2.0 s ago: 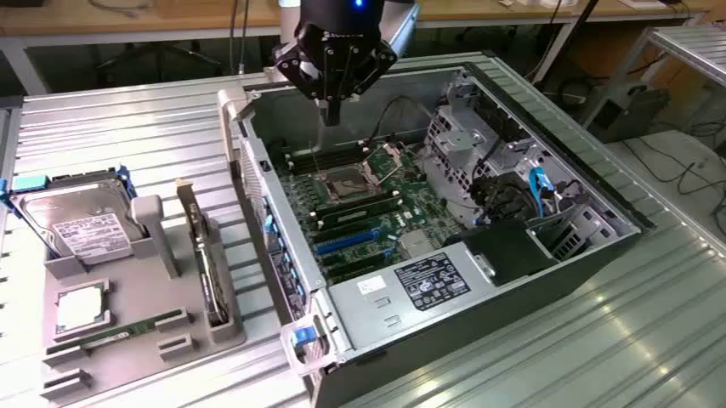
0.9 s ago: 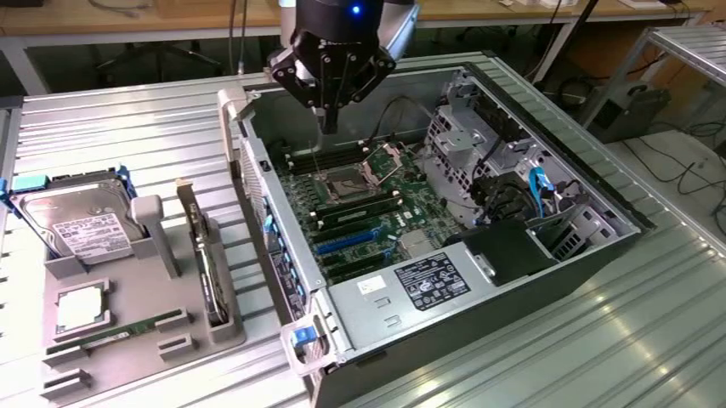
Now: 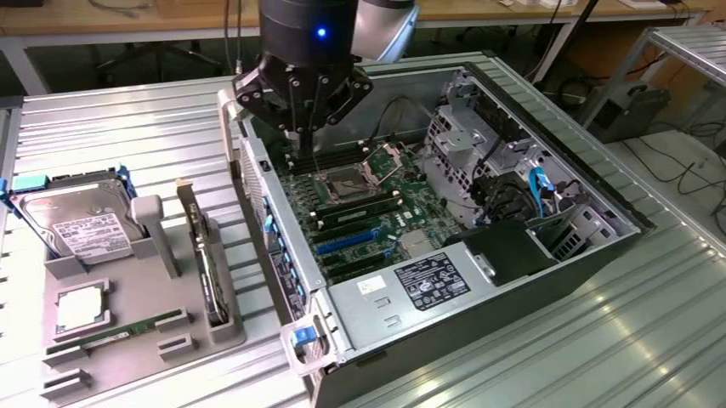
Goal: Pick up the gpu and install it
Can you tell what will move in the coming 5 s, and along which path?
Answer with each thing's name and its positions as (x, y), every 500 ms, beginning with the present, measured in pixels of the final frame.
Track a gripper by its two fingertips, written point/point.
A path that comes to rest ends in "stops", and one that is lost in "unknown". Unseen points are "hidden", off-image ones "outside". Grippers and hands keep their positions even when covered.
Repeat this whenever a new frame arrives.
black two-finger gripper: (302, 156)/(310, 156) (282, 165)/(291, 164) (255, 177)/(265, 176) (232, 186)/(242, 185) (206, 198)/(216, 197) (193, 206)/(202, 204) (187, 210)/(197, 208) (184, 213)/(194, 211) (182, 213)/(196, 211) (173, 215)/(204, 210) (172, 219)/(205, 213)

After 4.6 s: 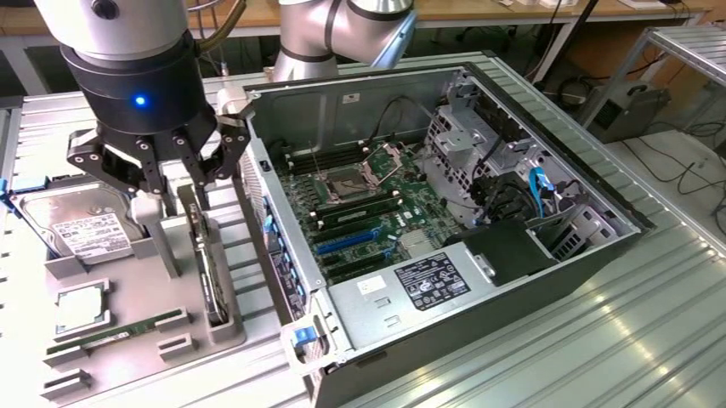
black two-finger gripper: (171, 215)/(205, 210) (173, 220)/(205, 214) (173, 226)/(205, 219) (172, 232)/(203, 226) (172, 238)/(202, 232) (173, 243)/(202, 237) (174, 248)/(202, 242) (177, 252)/(205, 246) (180, 256)/(207, 251) (183, 260)/(209, 255) (186, 265)/(211, 259)

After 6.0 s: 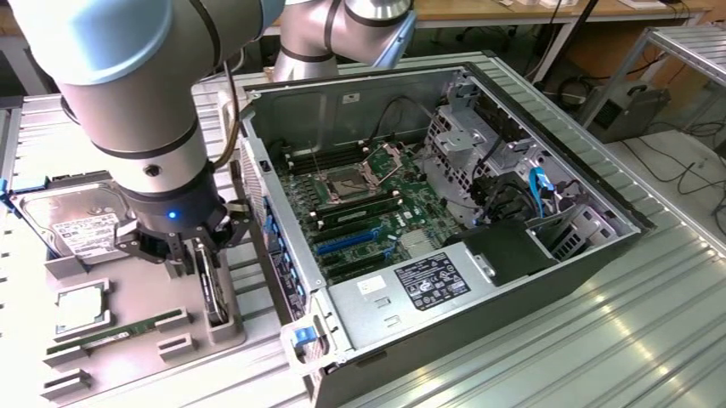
graphics card: (206, 262) (206, 262) (206, 262) (206, 262) (206, 262) (205, 262) (204, 261) (205, 258) (206, 256) (205, 248) (204, 240)
black two-finger gripper: (191, 273)/(216, 267) (191, 274)/(216, 269) (191, 275)/(216, 269) (191, 277)/(216, 271) (193, 276)/(214, 271) (195, 276)/(213, 271) (196, 275)/(212, 270) (197, 271)/(213, 267) (198, 268)/(214, 264) (197, 260)/(214, 255) (195, 250)/(213, 245)

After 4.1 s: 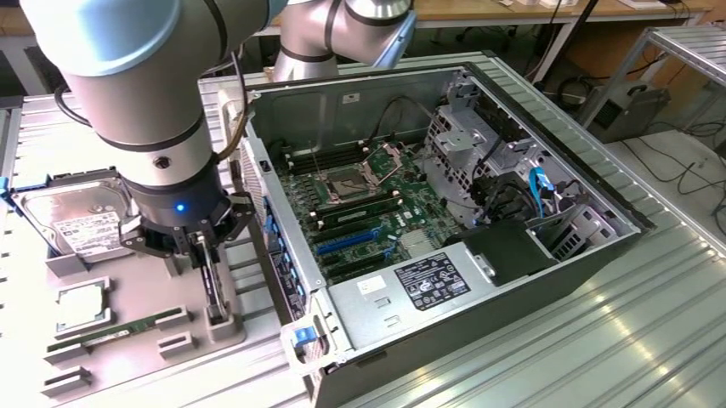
graphics card: (206, 255) (205, 247) (204, 239) (202, 230) (201, 222) (202, 211) (208, 193) (218, 171) (246, 162) (274, 154) (302, 145)
black two-finger gripper: (198, 267)/(214, 263) (197, 258)/(214, 253) (195, 248)/(213, 243) (193, 238)/(212, 233) (192, 228)/(211, 223) (192, 214)/(213, 210) (196, 194)/(218, 189) (202, 170)/(226, 164) (231, 160)/(254, 154) (261, 150)/(282, 144) (290, 140)/(311, 134)

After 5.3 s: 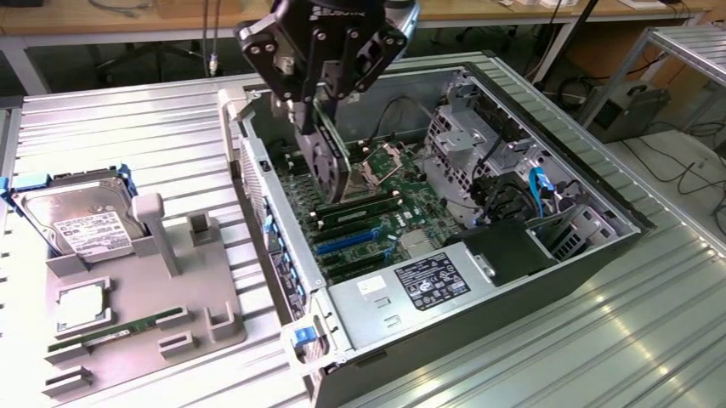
graphics card: (319, 139) (338, 137) (358, 135) (378, 133) (399, 130) (404, 131) stops
black two-finger gripper: (307, 134)/(328, 128) (328, 133)/(347, 127) (348, 132)/(366, 125) (370, 131)/(386, 124) (392, 130)/(407, 122) (397, 132)/(411, 124) (400, 133)/(414, 125) stops

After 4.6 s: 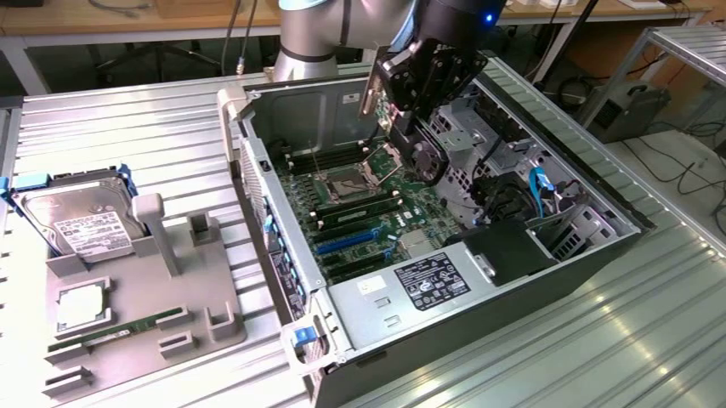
graphics card: (407, 133) (408, 133) (408, 133) (408, 133) (408, 133) (407, 134) (405, 136) (404, 137) (402, 139) (400, 142) (398, 145)

